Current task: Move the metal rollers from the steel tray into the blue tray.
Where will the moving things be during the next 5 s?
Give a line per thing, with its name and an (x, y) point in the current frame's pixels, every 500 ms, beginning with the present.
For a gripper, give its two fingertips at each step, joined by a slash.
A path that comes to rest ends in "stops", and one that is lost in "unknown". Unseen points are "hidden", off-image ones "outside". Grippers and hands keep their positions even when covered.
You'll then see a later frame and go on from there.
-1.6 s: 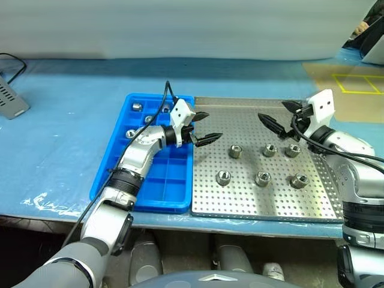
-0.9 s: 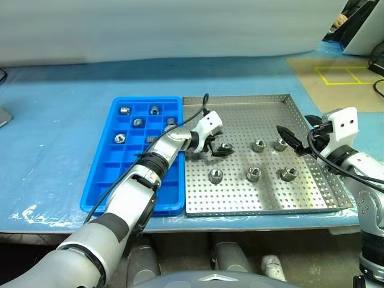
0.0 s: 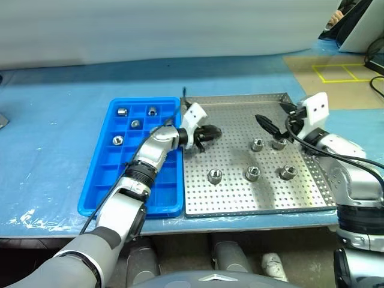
metal roller: (215, 133) (183, 137) (150, 141) (125, 145) (123, 153) (121, 160) (119, 167) (118, 168) (116, 169) hidden hidden
metal roller: (215, 176) (223, 179) (231, 181) (237, 183) (231, 181) (226, 179) (221, 177) (218, 168) (204, 128) (158, 131) (155, 145)
metal roller: (253, 173) (260, 179) (268, 184) (274, 188) (269, 184) (264, 180) (260, 176) (258, 175) (261, 177) (271, 183) (273, 183)
metal roller: (257, 145) hidden hidden hidden hidden hidden (265, 148) (263, 147) (266, 148) (278, 154) (279, 155)
metal roller: (279, 143) (291, 150) (303, 156) (313, 161) hidden hidden hidden (286, 146) (286, 146) hidden hidden
metal roller: (288, 172) (299, 180) (311, 188) (320, 194) (311, 188) (303, 182) (296, 177) (294, 176) (294, 176) hidden hidden
left gripper: (219, 129)/(221, 134) (184, 134)/(189, 137) (148, 138)/(157, 141) (120, 143)/(133, 144) (159, 146)/(167, 155) (198, 150)/(201, 166) (228, 157)/(226, 177) (222, 161)/(218, 176) (202, 122)/(209, 133) (152, 126)/(167, 131) (149, 131)/(172, 137)
right gripper: (280, 104)/(255, 115) (252, 101)/(232, 114) (225, 99)/(209, 113) (205, 97)/(192, 113) (228, 107)/(213, 122) (250, 116)/(233, 131) (269, 124)/(250, 139) (270, 122)/(250, 136) (246, 110)/(228, 125) (223, 108)/(209, 124) (221, 109)/(208, 126)

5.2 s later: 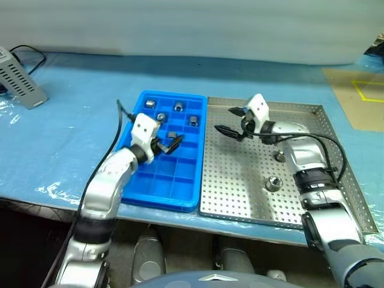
metal roller: hidden (113, 170) (109, 175) (104, 179) (107, 177) hidden (134, 160) hidden (119, 166) (117, 167) (114, 169)
metal roller: (156, 148) (141, 151) (129, 156) (124, 159) (128, 157) (146, 150) (156, 146) hidden hidden (137, 151) (135, 152)
metal roller: (274, 184) (260, 176) (250, 171) (246, 168) (235, 125) (189, 126) (152, 165) (146, 178) hidden hidden hidden
metal roller: (280, 156) (265, 147) (255, 143) (249, 141) (253, 142) hidden hidden hidden (266, 146) (263, 145) (260, 144)
metal roller: hidden (283, 143) (276, 141) (270, 138) (275, 140) (299, 152) (311, 160) hidden (289, 146) (286, 145) hidden
metal roller: hidden (291, 173) (285, 169) (280, 166) (284, 169) hidden (319, 193) hidden (296, 176) (294, 174) (291, 172)
left gripper: (163, 121)/(184, 135) (231, 141)/(242, 162) (248, 153)/(253, 176) (245, 158)/(249, 175) (233, 118)/(240, 131) (186, 121)/(195, 132) (150, 159)/(158, 170) (164, 150)/(175, 167) (204, 126)/(216, 146) (230, 117)/(243, 135) (226, 114)/(240, 131)
right gripper: (228, 109)/(214, 126) (289, 115)/(267, 130) (314, 120)/(288, 135) (312, 122)/(285, 137) (276, 109)/(254, 125) (219, 101)/(205, 119) (189, 104)/(181, 124) (202, 105)/(192, 124) (251, 102)/(233, 117) (290, 108)/(265, 119) (288, 119)/(264, 129)

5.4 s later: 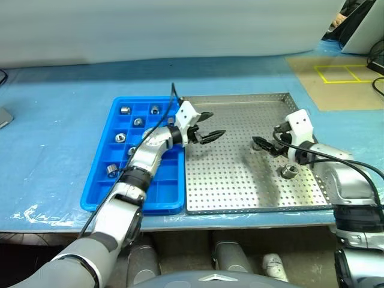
metal roller: (112, 170) hidden hidden (127, 163) (139, 157) (140, 156) hidden hidden hidden hidden hidden
metal roller: (133, 152) hidden hidden (148, 147) (160, 144) (162, 143) hidden hidden hidden hidden hidden
metal roller: hidden (136, 186) (136, 186) (141, 183) (150, 178) (149, 178) (138, 184) (132, 187) (136, 185) (140, 182) (142, 181)
metal roller: (258, 144) (267, 147) (261, 143) (211, 136) (174, 155) (172, 164) (161, 167) (156, 168) (160, 167) (165, 166) (166, 165)
metal roller: hidden hidden hidden hidden (315, 164) (311, 162) (294, 151) (277, 146) (243, 147) (208, 149) (188, 150)
metal roller: (289, 172) (298, 178) (298, 178) (306, 184) (321, 195) (319, 193) (302, 181) (294, 175) (301, 180) (307, 184) (307, 184)
left gripper: (214, 113)/(226, 131) (196, 118)/(209, 135) (184, 114)/(198, 130) (145, 115)/(162, 129) (121, 123)/(141, 136) (154, 118)/(170, 132) (181, 120)/(195, 137) (192, 122)/(204, 138) (181, 121)/(193, 137) (169, 120)/(182, 135) (173, 118)/(187, 134)
right gripper: (274, 127)/(252, 137) (269, 129)/(253, 144) (266, 138)/(252, 149) (215, 131)/(207, 141) (176, 142)/(173, 159) (204, 135)/(197, 154) (257, 130)/(244, 144) (280, 135)/(267, 140) (245, 132)/(233, 141) (209, 129)/(199, 143) (200, 126)/(190, 141)

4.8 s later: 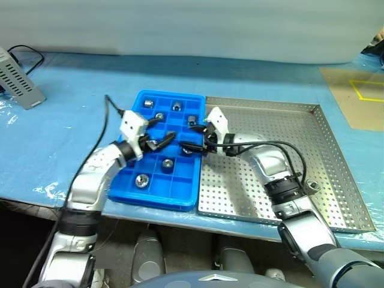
metal roller: (142, 181) hidden hidden (123, 190) (132, 185) (142, 180) (141, 180) (136, 183) (131, 185) stops
metal roller: (167, 165) (161, 166) (152, 168) (147, 169) (157, 167) (168, 164) (168, 165) (162, 166) (157, 167) stops
metal roller: (187, 149) hidden hidden (164, 151) (176, 150) (187, 149) (188, 150) (182, 150) (176, 150) stops
metal roller: (311, 187) (294, 174) (273, 156) (240, 118) (216, 148) (193, 179) (179, 193) (175, 193) stops
left gripper: (162, 119)/(176, 134) (177, 119)/(190, 135) (182, 121)/(196, 137) (172, 116)/(185, 131) (164, 114)/(179, 129) (156, 112)/(172, 126) (166, 110)/(182, 124) (173, 108)/(189, 124) (181, 107)/(197, 123) stops
right gripper: (188, 127)/(179, 143) (214, 128)/(204, 141) (236, 133)/(226, 141) (236, 110)/(227, 116) (220, 112)/(211, 121) (203, 114)/(195, 126) (225, 104)/(209, 116) (239, 105)/(221, 116) (254, 106)/(233, 116) (250, 104)/(230, 116) (247, 104)/(228, 117)

